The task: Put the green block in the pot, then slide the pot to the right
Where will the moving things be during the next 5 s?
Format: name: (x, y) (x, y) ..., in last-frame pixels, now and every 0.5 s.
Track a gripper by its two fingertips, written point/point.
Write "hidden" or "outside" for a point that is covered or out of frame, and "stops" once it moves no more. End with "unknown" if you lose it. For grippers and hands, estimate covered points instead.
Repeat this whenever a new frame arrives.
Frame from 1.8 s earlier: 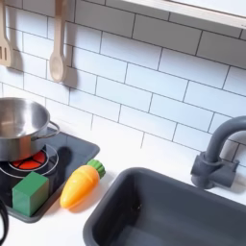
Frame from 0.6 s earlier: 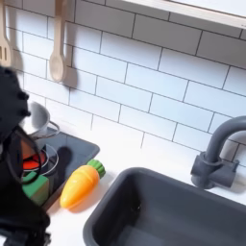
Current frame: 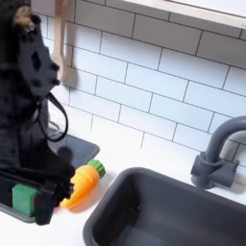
green block: (30, 194) (30, 194) (30, 194) (30, 194) (30, 194) (30, 194) (30, 194) (30, 194) (30, 194) (30, 194) (27, 183)
black robot gripper: (0, 208)/(43, 224) (0, 181)/(44, 197) (0, 166)/(40, 181) (0, 169)/(39, 184) (1, 176)/(40, 191) (4, 183)/(43, 198) (6, 190)/(44, 205) (6, 198)/(44, 213) (6, 203)/(45, 218) (11, 203)/(42, 216) (11, 192)/(39, 203)

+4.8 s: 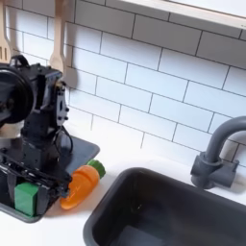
green block: (30, 194) (23, 167) (17, 139) (13, 122) (13, 111) (13, 104) (8, 117) (8, 125) (10, 127) (15, 133) (22, 141)
steel pot: (13, 129) (13, 129) (13, 129) (13, 129) (13, 129) (13, 129) (13, 129) (13, 129) (13, 129) (17, 134) (24, 142)
black robot gripper: (13, 203)/(41, 214) (8, 175)/(35, 185) (2, 147)/(30, 155) (0, 129)/(27, 137) (0, 119)/(26, 126) (1, 111)/(26, 118) (1, 109)/(31, 118) (1, 115)/(33, 125) (0, 124)/(32, 135) (2, 134)/(35, 144) (5, 148)/(40, 157)

